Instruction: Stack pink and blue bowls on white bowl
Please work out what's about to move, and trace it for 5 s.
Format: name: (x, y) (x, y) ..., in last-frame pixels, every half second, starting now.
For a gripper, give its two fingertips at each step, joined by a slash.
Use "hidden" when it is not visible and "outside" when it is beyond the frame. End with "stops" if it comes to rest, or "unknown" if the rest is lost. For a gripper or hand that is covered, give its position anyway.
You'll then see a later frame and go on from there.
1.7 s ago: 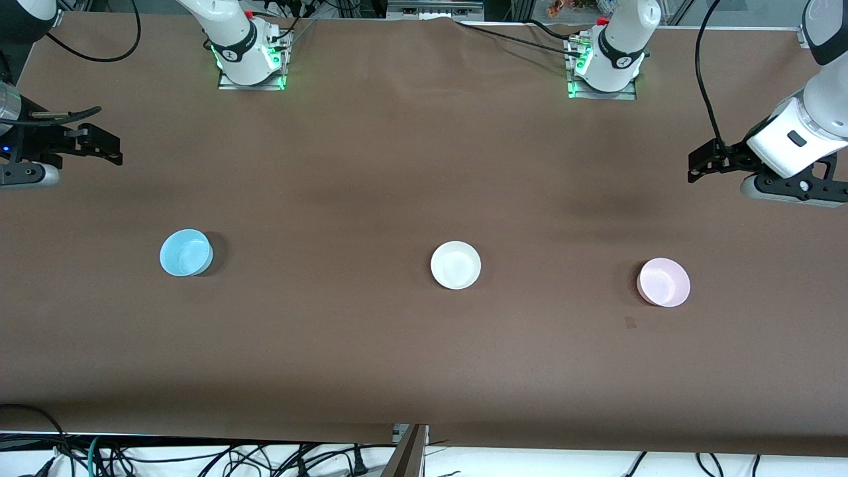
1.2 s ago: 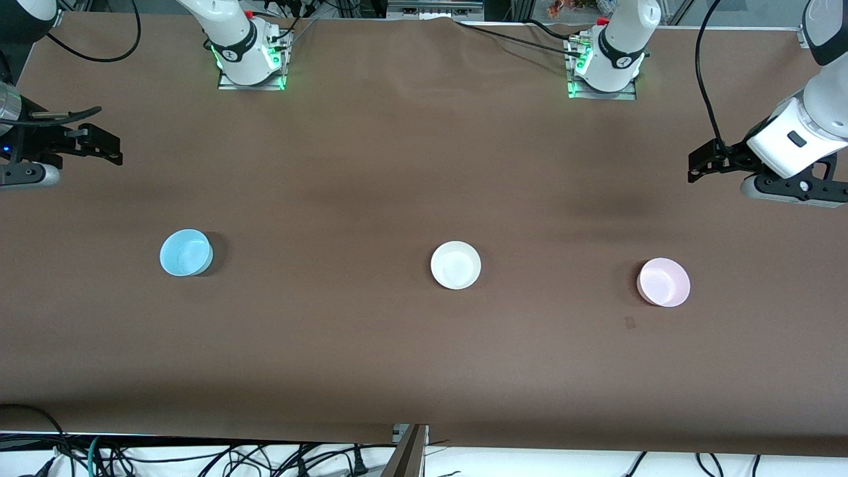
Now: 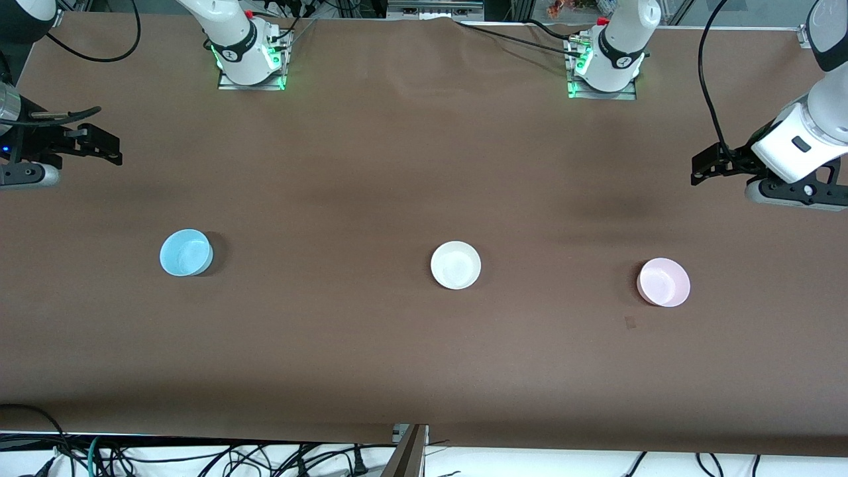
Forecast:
pink bowl: (664, 282) (664, 282) (664, 282) (664, 282) (664, 282) (664, 282) (640, 278) (598, 272) (557, 265) (468, 255) (459, 257)
robot's left gripper: (695, 180)/(745, 186) (693, 188)/(743, 193) (704, 205)/(753, 209) (680, 236)/(720, 241) (691, 284)/(731, 299) (670, 283)/(698, 300) (676, 290)/(680, 293) (658, 291)/(659, 291) (580, 276)/(581, 277) (484, 254)/(486, 254) (482, 263)/(483, 263)
robot's right gripper: (62, 164)/(118, 160) (62, 164)/(118, 160) (62, 164)/(117, 160) (62, 164)/(117, 161) (62, 165)/(117, 161) (63, 166)/(118, 163) (81, 179)/(132, 175) (78, 211)/(125, 208) (93, 229)/(136, 227) (101, 235)/(142, 233) (112, 240)/(151, 239)

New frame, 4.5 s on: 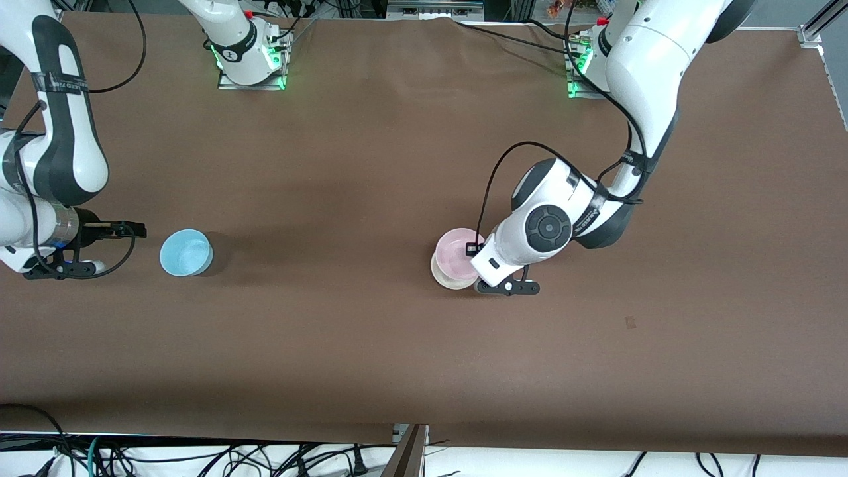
blue bowl: (187, 253) (187, 253) (187, 253) (187, 253) (187, 253) (186, 253) (184, 252) (194, 255) (236, 255) (306, 243) (377, 235)
robot's left gripper: (484, 254)/(485, 254) (481, 263)/(483, 263) (479, 263)/(480, 263) (476, 260)/(477, 260) (476, 259)/(477, 259) (468, 261)/(484, 261) (466, 262)/(503, 262) (547, 250)/(590, 245) (620, 218)/(669, 213) (693, 183)/(748, 190) (691, 174)/(745, 181)
robot's right gripper: (101, 235)/(142, 233) (114, 241)/(152, 239) (129, 241)/(164, 241) (138, 244)/(171, 244) (145, 247)/(176, 246) (152, 248)/(174, 248) (164, 250)/(165, 250) (165, 258)/(165, 258) (209, 260)/(209, 260) (285, 245)/(286, 245) (352, 232)/(353, 232)

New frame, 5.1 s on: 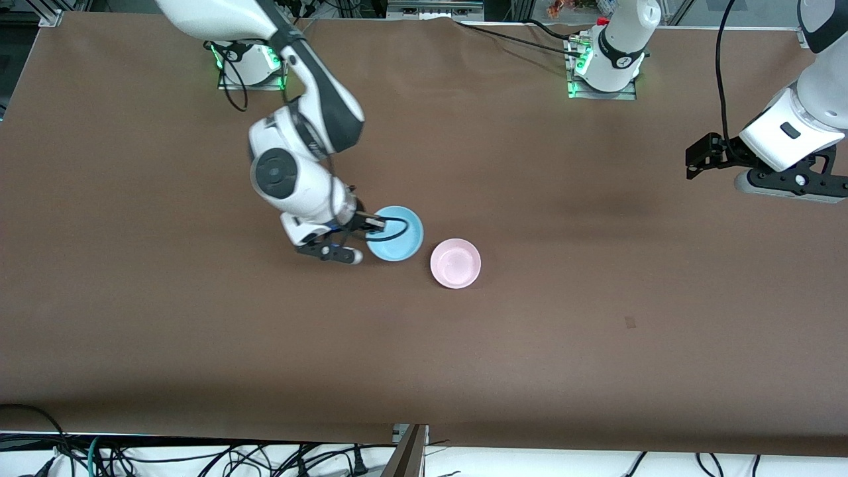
blue bowl: (395, 233) (432, 236) (453, 243) (454, 250) (455, 253) (453, 256) (452, 257) (453, 258) stops
robot's right gripper: (370, 231)/(370, 231) (420, 233)/(421, 233) (430, 238)/(431, 238) (432, 246)/(433, 246) (433, 248)/(434, 248) (430, 253)/(431, 253) (430, 254)/(431, 254) (431, 253)/(432, 253) (434, 253)/(435, 253) (423, 252)/(448, 257) (378, 256)/(416, 258)

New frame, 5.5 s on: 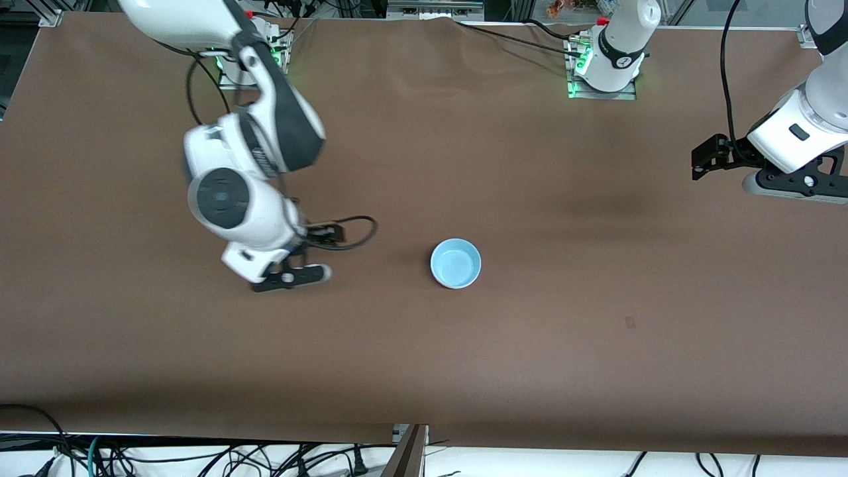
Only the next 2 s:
robot's right gripper: (290, 251)/(333, 244) (170, 226)/(218, 217) (91, 175)/(147, 172) (55, 149)/(113, 149) (77, 148)/(134, 144)

